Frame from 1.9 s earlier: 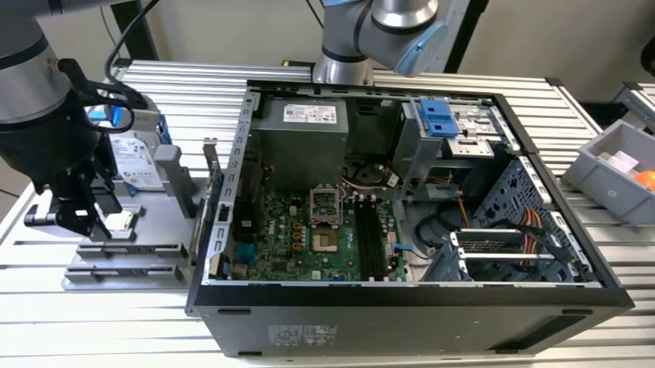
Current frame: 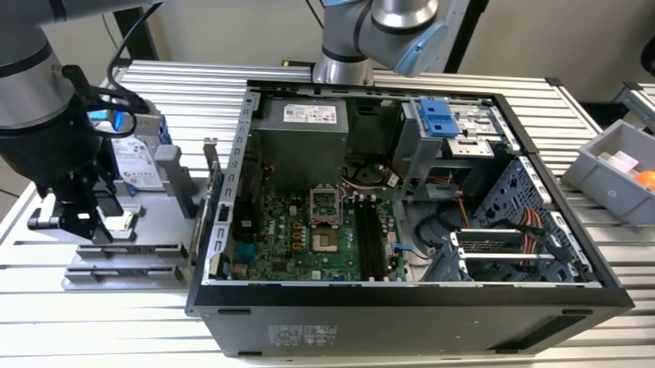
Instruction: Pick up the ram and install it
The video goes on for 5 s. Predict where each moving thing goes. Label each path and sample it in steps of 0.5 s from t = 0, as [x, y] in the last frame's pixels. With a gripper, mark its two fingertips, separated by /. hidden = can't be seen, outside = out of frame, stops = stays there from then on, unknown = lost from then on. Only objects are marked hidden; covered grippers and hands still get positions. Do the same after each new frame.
gripper: [115, 195]/[93, 252] [116, 196]/[94, 253] [117, 198]/[94, 255] [117, 198]/[94, 255] [118, 198]/[95, 256] [118, 199]/[95, 258] [115, 205]/[92, 266] [115, 209]/[90, 271] [117, 213]/[91, 274] [119, 216]/[93, 277] [120, 219]/[95, 280]

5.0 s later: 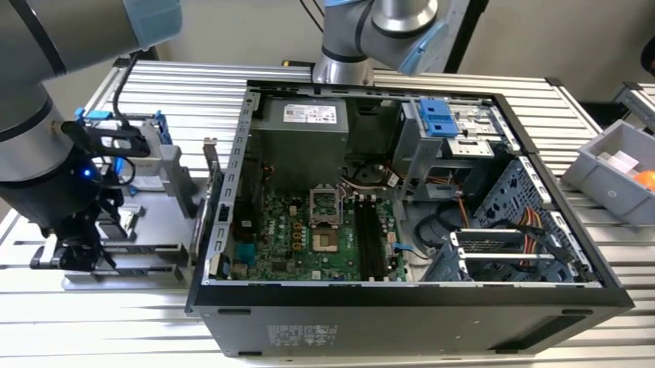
gripper: [120, 219]/[95, 280] [121, 221]/[96, 282] [123, 223]/[98, 284] [124, 225]/[100, 285] [125, 227]/[101, 287] [126, 229]/[103, 289] [128, 231]/[104, 290] [128, 233]/[105, 292] [129, 236]/[106, 296] [127, 240]/[104, 300] [127, 242]/[104, 302]

